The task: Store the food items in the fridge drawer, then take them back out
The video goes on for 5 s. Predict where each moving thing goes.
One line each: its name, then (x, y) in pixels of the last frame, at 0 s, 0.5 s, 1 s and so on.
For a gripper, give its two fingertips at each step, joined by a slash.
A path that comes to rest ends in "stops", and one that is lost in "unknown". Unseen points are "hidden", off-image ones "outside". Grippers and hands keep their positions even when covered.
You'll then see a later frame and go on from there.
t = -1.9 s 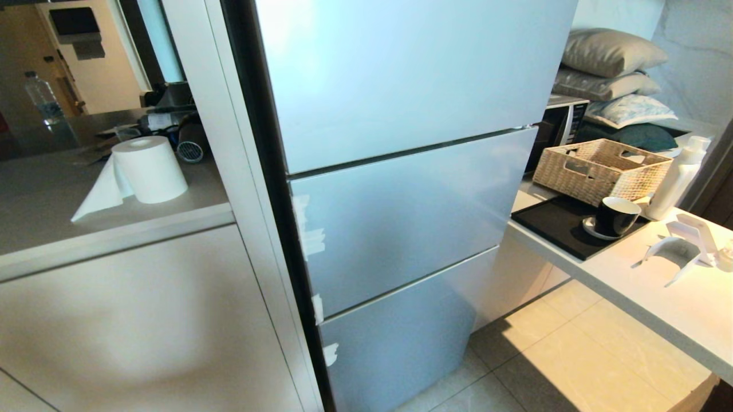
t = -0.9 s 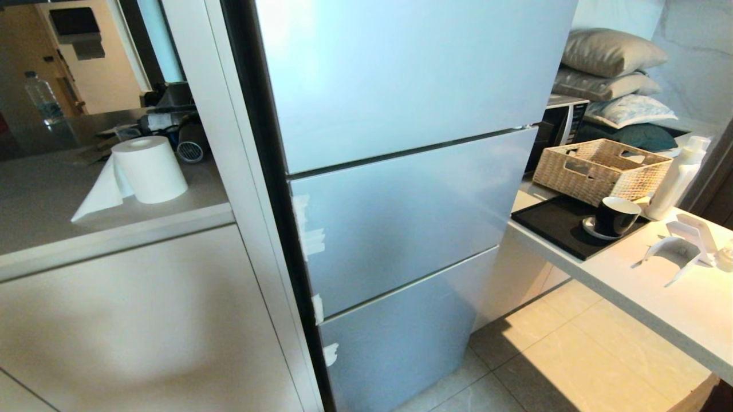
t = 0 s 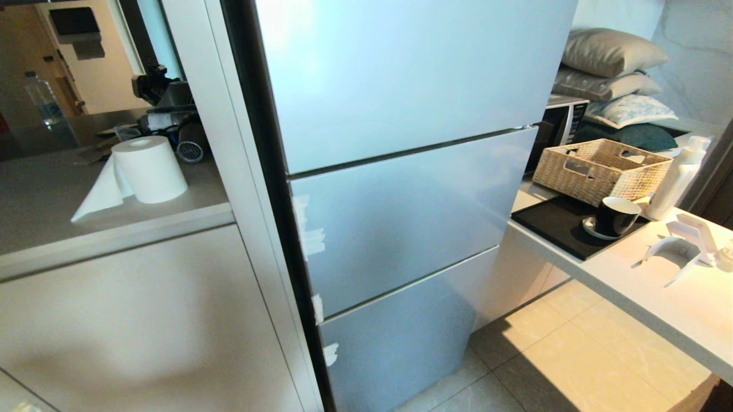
silver fridge door with tape: (412, 217) (412, 217) (412, 217) (412, 217) (412, 217) (412, 217) (415, 217) (419, 222) (432, 238) (522, 279) (616, 272)
robot's left gripper: (10, 392)/(12, 392) (136, 316)/(138, 316) (231, 240)/(232, 239) (249, 213)/(250, 212) (276, 204)/(277, 203) (283, 198)/(284, 197) (302, 203)/(303, 202) (320, 212)/(321, 211) (342, 241)/(343, 241) (329, 276)/(330, 276) (206, 245)/(208, 244)

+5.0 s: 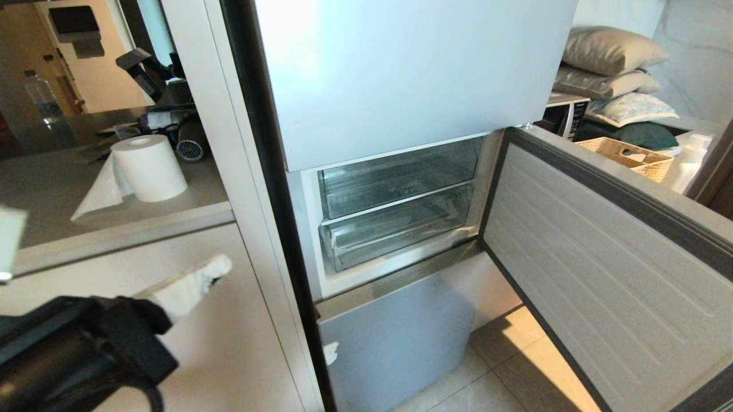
silver fridge door with tape: (616, 272) (621, 251) (620, 255) (617, 264) (615, 272) (671, 285) (724, 304) hidden hidden hidden hidden
clear plastic fridge drawer: (397, 227) (397, 227) (397, 227) (397, 227) (397, 227) (456, 231) (561, 250) (636, 281) (644, 274) (648, 256) (654, 242)
robot's left gripper: (206, 245)/(208, 244) outside (24, 383)/(28, 383) outside outside stops

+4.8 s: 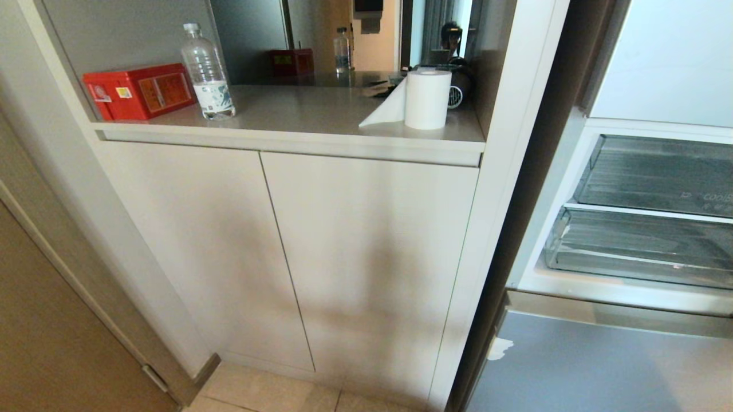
clear plastic fridge drawer: (653, 246) (656, 236) stops
robot's right gripper: outside outside outside (646, 282)/(697, 285) (558, 225)/(608, 230) (553, 225)/(605, 231) (548, 219)/(600, 226) (554, 213)/(608, 220) (550, 212)/(603, 219) (556, 211)/(579, 214) (556, 212)/(558, 212)

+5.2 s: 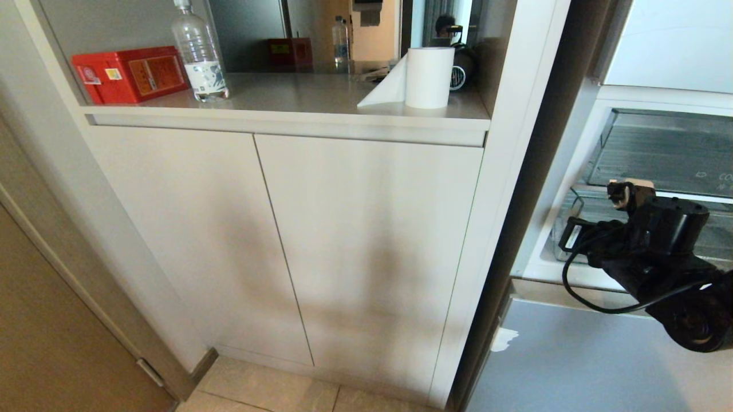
clear plastic fridge drawer: (660, 233) (668, 243) (669, 244) (669, 245) (669, 245) (669, 245) (669, 245) (676, 258) (684, 272) (693, 288) (693, 288)
robot's right gripper: (560, 215)/(562, 216) (579, 230)/(581, 230) (597, 244)/(598, 245) (612, 264)/(613, 265) (633, 222)/(634, 222) (618, 199)/(619, 199) (602, 204)/(603, 204) (612, 223)/(613, 223) (651, 257)/(652, 258) (683, 283)/(685, 283) (693, 267)/(694, 267)

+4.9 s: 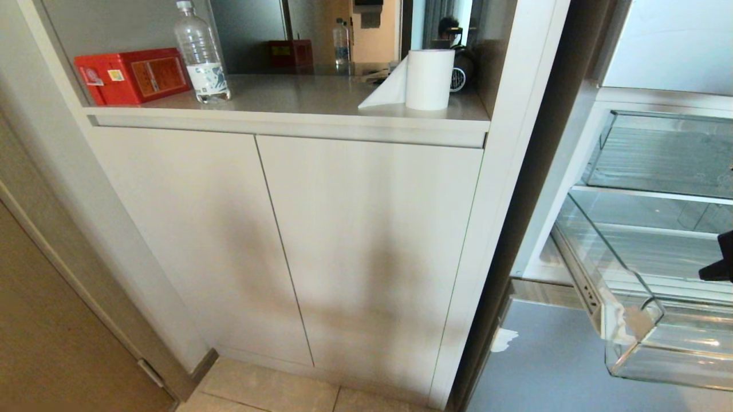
silver fridge door with tape: hidden hidden hidden hidden hidden hidden hidden hidden (638, 197) (619, 195) (619, 195)
clear plastic fridge drawer: (693, 288) (693, 288) (693, 288) (693, 288) (693, 288) (689, 287) (628, 261) (518, 239) (436, 225) (415, 224) (415, 224)
robot's right gripper: (693, 268)/(694, 268) (721, 251)/(723, 251) outside outside outside outside outside outside outside outside outside

